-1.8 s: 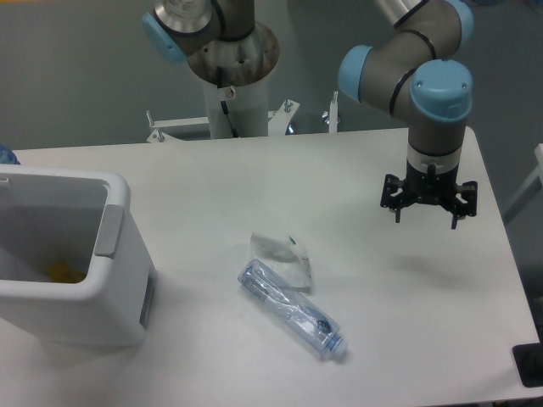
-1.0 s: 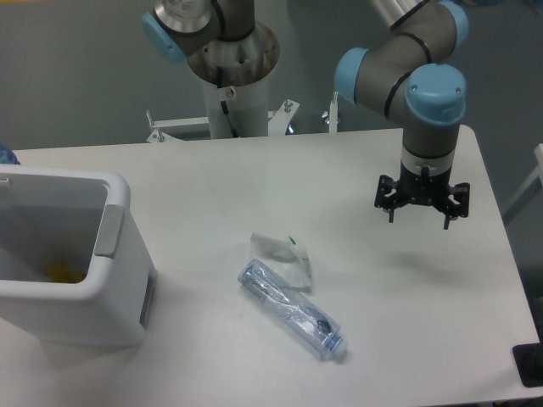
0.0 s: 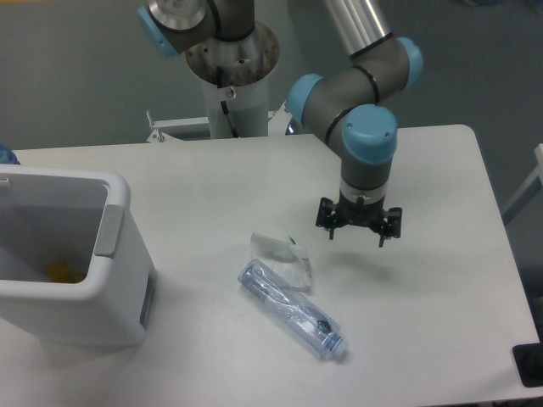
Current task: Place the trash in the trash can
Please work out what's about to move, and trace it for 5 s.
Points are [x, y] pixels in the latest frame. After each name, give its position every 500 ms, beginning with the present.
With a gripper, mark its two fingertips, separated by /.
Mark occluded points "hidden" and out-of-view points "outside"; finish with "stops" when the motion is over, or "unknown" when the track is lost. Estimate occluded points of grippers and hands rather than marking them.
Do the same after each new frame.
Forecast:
white plastic wrapper: [283, 260] [283, 260] [283, 260] [289, 250] [302, 233] [317, 227] [316, 235] [289, 244] [245, 249] [143, 236] [66, 238]
gripper: [381, 242]/[336, 236] [349, 261]/[304, 254] [323, 266]/[286, 260] [317, 265]/[301, 262] [326, 258]/[322, 257] [349, 247]/[345, 247] [349, 260]/[344, 260] [328, 272]/[322, 272] [297, 276]/[289, 277] [200, 264]/[191, 264] [93, 245]/[83, 244]

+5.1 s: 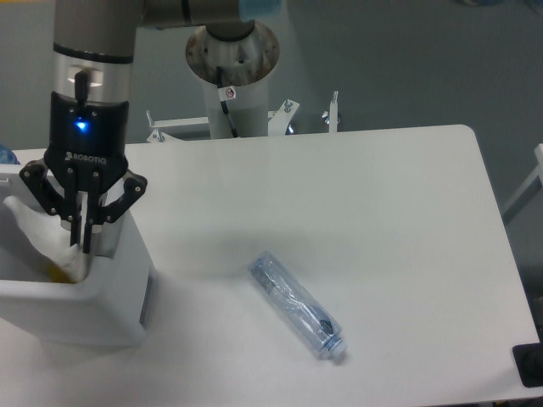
white plastic wrapper: [52, 239] [73, 257] [85, 267] stops
gripper: [88, 247]/[75, 246] [108, 248]/[54, 242] [160, 259]/[106, 258] [310, 268]/[262, 279] [354, 283]/[307, 301] [366, 300]/[320, 320] [371, 321]/[327, 341] [370, 328]/[328, 349] [370, 337]/[329, 358] [361, 339]/[326, 357] [351, 344]/[333, 353]

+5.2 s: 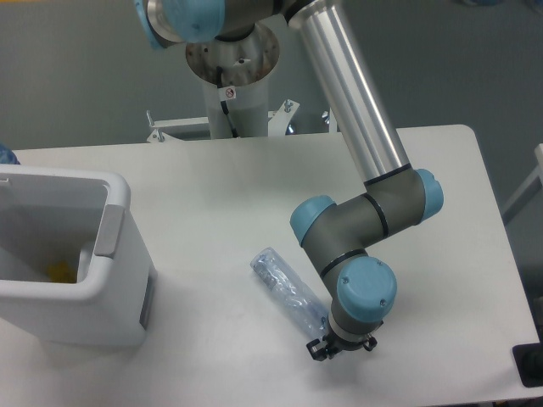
clear plastic bottle: [299, 302] [297, 300] [300, 302] [296, 301] [279, 294] [236, 266] [193, 227] [112, 197] [39, 203] [37, 242] [47, 255]
gripper: [347, 345]/[334, 352] [343, 345]/[333, 350] [347, 342]/[337, 346] [344, 334]/[335, 338] [326, 320]/[318, 322] [273, 279]/[263, 280] [215, 225]/[206, 224] [123, 178]/[113, 177] [28, 190]/[18, 187] [33, 252]/[22, 250] [51, 257]/[1, 246]

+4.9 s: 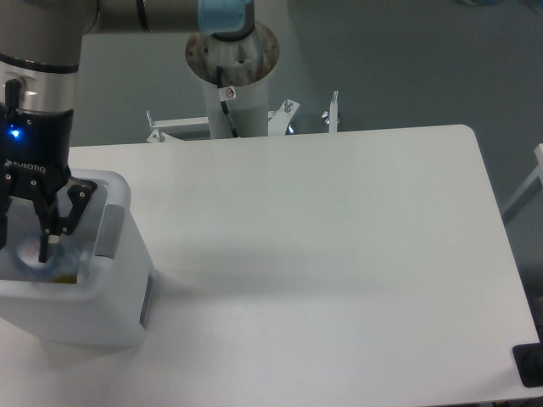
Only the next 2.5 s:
clear plastic bottle: [46, 256] [56, 246] stops
gripper: [44, 256]/[7, 249] [68, 251]/outside [256, 265]/[188, 269] [378, 242]/[323, 251] [435, 230]/[382, 237] [443, 231]/[390, 228]

